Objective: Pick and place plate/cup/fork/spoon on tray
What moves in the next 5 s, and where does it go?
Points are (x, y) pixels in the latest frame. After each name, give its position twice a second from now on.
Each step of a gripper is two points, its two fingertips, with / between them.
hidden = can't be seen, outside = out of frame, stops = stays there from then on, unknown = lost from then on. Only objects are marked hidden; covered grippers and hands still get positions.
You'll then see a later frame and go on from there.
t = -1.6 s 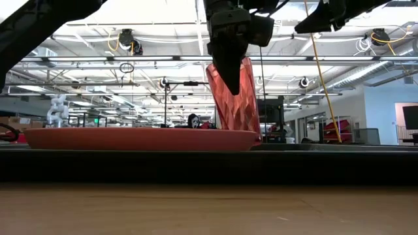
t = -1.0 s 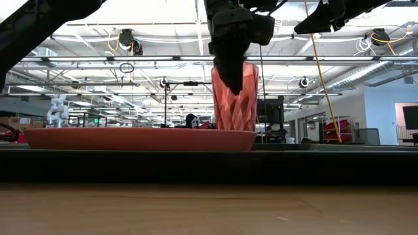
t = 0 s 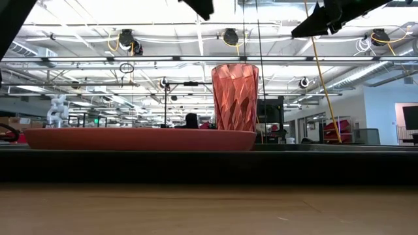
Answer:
pink faceted translucent cup: (236, 104) (236, 104) (236, 104) (236, 104) (236, 104) (236, 105) (236, 105) (236, 105) (240, 105) (250, 102) (262, 95)
robot's left gripper: (206, 19)/(209, 13) outside outside outside outside outside outside outside stops
robot's right gripper: (290, 35)/(292, 37) (287, 40)/(289, 42) (287, 40)/(289, 42) (278, 32)/(281, 36) (224, 15)/(225, 26) (211, 41)/(215, 48) (242, 73)/(245, 75) (242, 73)/(246, 75) (252, 89)/(255, 89) (262, 97)/(262, 97) (264, 73)/(264, 73)

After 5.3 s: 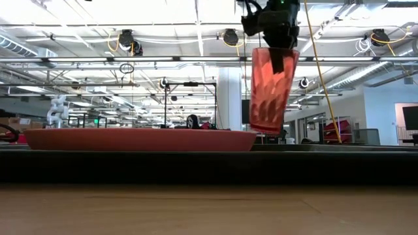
pink faceted translucent cup: (271, 89) (276, 95) (293, 105) (284, 108) stops
robot's right gripper: (277, 75)/(277, 75) (284, 82)/(284, 82) (300, 97)/(300, 97) (287, 91)/(288, 91) (287, 90)/(289, 91) (286, 90)/(290, 91) (284, 89)/(289, 91) (281, 88)/(286, 91) (284, 94)/(290, 96) (287, 97)/(295, 100) (281, 90)/(289, 94)

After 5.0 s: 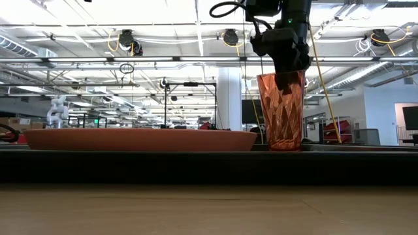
robot's right gripper: (281, 90)/(289, 94) (287, 92)/(291, 93) (292, 92)/(292, 92) (286, 91)/(287, 92) (282, 85)/(287, 89) (267, 38)/(274, 49) outside outside/(202, 4) outside outside (232, 72)/(239, 85)

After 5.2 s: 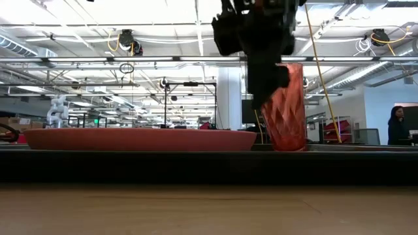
pink faceted translucent cup: (283, 107) (293, 123) (281, 127) (275, 127) (275, 127) (275, 127) (275, 127) (275, 127) (272, 117) (266, 73) (286, 66)
salmon round plate: (140, 140) (140, 140) (140, 140) (140, 140) (140, 140) (140, 140) (140, 140) (140, 140) (136, 140) (119, 140) (119, 140)
robot's left gripper: outside outside outside outside (175, 19)/(174, 18) (174, 18)/(174, 16) stops
robot's right gripper: (249, 96)/(256, 110) (239, 65)/(246, 81) (259, 30)/(264, 43) (295, 85)/(292, 89) (291, 84)/(279, 80) (238, 26)/(237, 37) (272, 91)/(272, 86) (282, 104)/(283, 96) (284, 105)/(284, 105) (280, 45)/(280, 45) (292, 58)/(292, 58)

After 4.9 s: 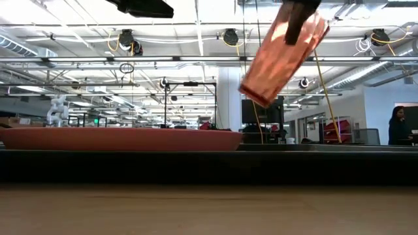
pink faceted translucent cup: (283, 54) (291, 97) (286, 107) (281, 108) stops
salmon round plate: (119, 140) (119, 140) (119, 140) (119, 140) (119, 140) (119, 140) (119, 140) (119, 140) (142, 140) (177, 140) (177, 140)
robot's left gripper: (175, 15)/(175, 13) (174, 19)/(173, 17) (173, 21)/(172, 19) (173, 21)/(172, 20) (173, 21)/(172, 20) (173, 41)/(172, 40) (154, 63)/(144, 53) (126, 130)/(118, 124) (150, 159)/(141, 159) (178, 150)/(174, 151) (165, 152)/(156, 152)
robot's right gripper: (290, 48)/(290, 48) (302, 85)/(302, 85) (293, 90)/(293, 91) (293, 89)/(293, 92) (283, 70)/(284, 73) (269, 6)/(270, 15) outside outside outside outside outside

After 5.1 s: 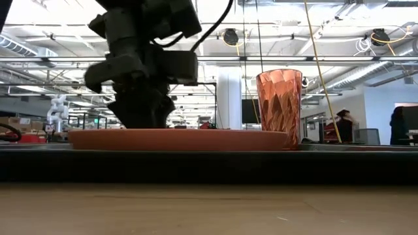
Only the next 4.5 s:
salmon round plate: (178, 140) (214, 141) (221, 142) (213, 142) (199, 142) (203, 142) (209, 142) (207, 141) (206, 141) (214, 141)
robot's left gripper: (166, 161)/(159, 162) (187, 171)/(182, 173) (197, 168)/(193, 171) (187, 159)/(182, 162) (187, 151)/(183, 154) (204, 144)/(202, 146) (215, 159)/(214, 162) (215, 148)/(214, 149) (203, 151)/(200, 154) (212, 154)/(211, 157)

